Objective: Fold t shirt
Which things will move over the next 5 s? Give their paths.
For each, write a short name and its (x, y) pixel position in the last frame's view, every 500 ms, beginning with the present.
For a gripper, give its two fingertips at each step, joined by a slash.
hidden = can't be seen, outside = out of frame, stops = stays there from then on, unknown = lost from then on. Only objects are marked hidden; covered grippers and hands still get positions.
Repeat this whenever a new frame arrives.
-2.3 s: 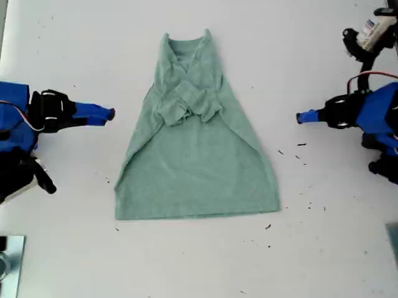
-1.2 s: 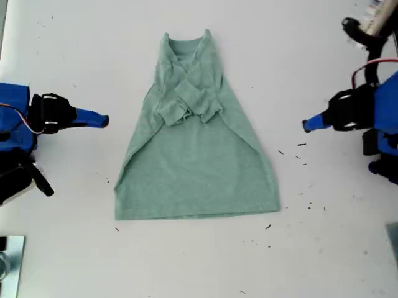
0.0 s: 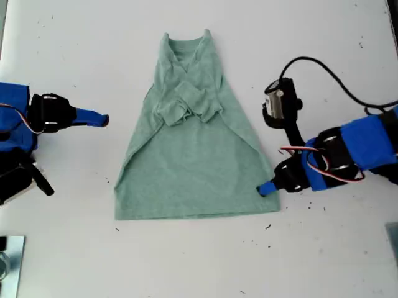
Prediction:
green t-shirt: (195, 149) (198, 149) (209, 148) (200, 144) (199, 144) (199, 144) (199, 144) (199, 144) (195, 144) (189, 145) (191, 141)
robot's left gripper: (108, 124)/(109, 124) (108, 124)/(109, 124) (108, 124)/(109, 124) (108, 124)/(109, 124) (108, 125)/(109, 125) (109, 128)/(109, 128) (107, 132)/(107, 132) (106, 173)/(109, 173) (140, 191)/(157, 194) (138, 191)/(138, 191) (153, 178)/(154, 178)
robot's right gripper: (285, 175)/(263, 186) (283, 183)/(282, 184) (282, 170)/(282, 170) (230, 181)/(229, 181) (223, 188)/(207, 202) (293, 140)/(290, 142) (314, 137)/(312, 138) stops

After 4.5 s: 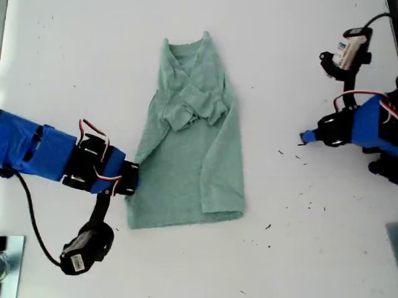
green t-shirt: (188, 145) (191, 141) (193, 140) (194, 140) (196, 140) (196, 140) (196, 140) (196, 141) (195, 142) (193, 135) (191, 128)
robot's left gripper: (141, 192)/(142, 192) (147, 177)/(147, 177) (207, 188)/(219, 192) (174, 170)/(186, 173) (109, 153)/(109, 153) (114, 162)/(120, 161) (157, 204)/(176, 211) (167, 211)/(186, 218) (180, 221)/(181, 221) (177, 264)/(178, 265) (181, 225)/(182, 225)
robot's right gripper: (312, 137)/(310, 138) (312, 137)/(310, 138) (312, 137)/(310, 138) (312, 137)/(310, 138) (312, 137)/(310, 138) (308, 142)/(302, 144) (257, 180)/(232, 195) (239, 197)/(217, 209) (231, 211)/(229, 212) (236, 240)/(234, 242) (211, 177)/(209, 178)

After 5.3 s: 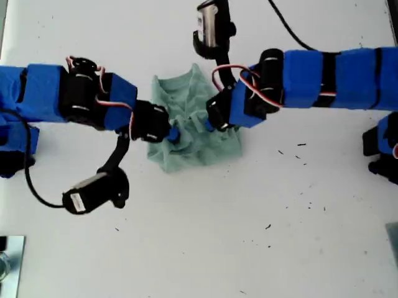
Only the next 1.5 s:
green t-shirt: (190, 124) (189, 117) (187, 111) (186, 106)
robot's left gripper: (182, 142)/(183, 143) (146, 69)/(162, 62) (114, 90)/(121, 85) (108, 140)/(111, 139)
robot's right gripper: (211, 123)/(208, 124) (225, 55)/(191, 55) (275, 69)/(258, 67) (309, 122)/(306, 121)

